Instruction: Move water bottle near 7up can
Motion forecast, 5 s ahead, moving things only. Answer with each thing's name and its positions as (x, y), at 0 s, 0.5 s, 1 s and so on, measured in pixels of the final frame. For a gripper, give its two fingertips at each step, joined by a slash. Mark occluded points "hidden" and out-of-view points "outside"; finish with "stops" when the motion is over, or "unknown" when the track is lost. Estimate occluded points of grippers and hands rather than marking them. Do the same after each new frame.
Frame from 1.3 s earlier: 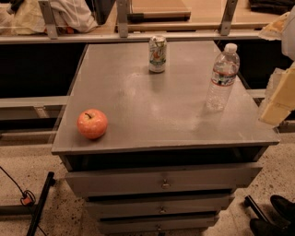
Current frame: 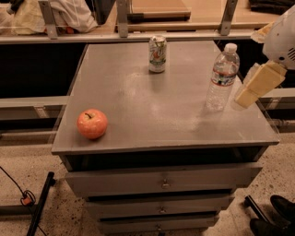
clear plastic water bottle: (223, 78) (223, 78) (223, 78) (223, 78) (223, 78) (223, 78) (223, 78) (220, 79) (219, 78) (223, 56) (216, 50)
robot gripper with yellow fingers: (236, 106)/(252, 37) (230, 101)/(251, 38) (225, 95)/(249, 38) (221, 91)/(247, 39) (218, 90)/(244, 40) (215, 89)/(241, 43) (212, 91)/(238, 49) (211, 83)/(226, 60) (209, 79)/(220, 64) (213, 56)/(224, 42) (207, 50)/(217, 36)

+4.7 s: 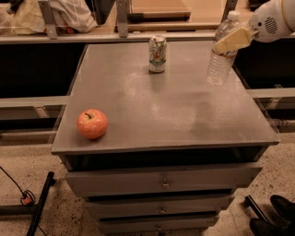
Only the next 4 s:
clear plastic water bottle: (224, 49) (212, 51) (200, 50) (189, 46) (185, 45) (183, 47) (183, 50) (183, 52) (183, 52)
robot gripper with yellow fingers: (214, 49)/(225, 34) (203, 51)/(213, 37) (190, 49)/(200, 36) (179, 46)/(189, 34) (174, 45)/(185, 33) (173, 46)/(183, 35) (173, 49)/(183, 37) (169, 55)/(188, 33) (173, 56)/(194, 30)

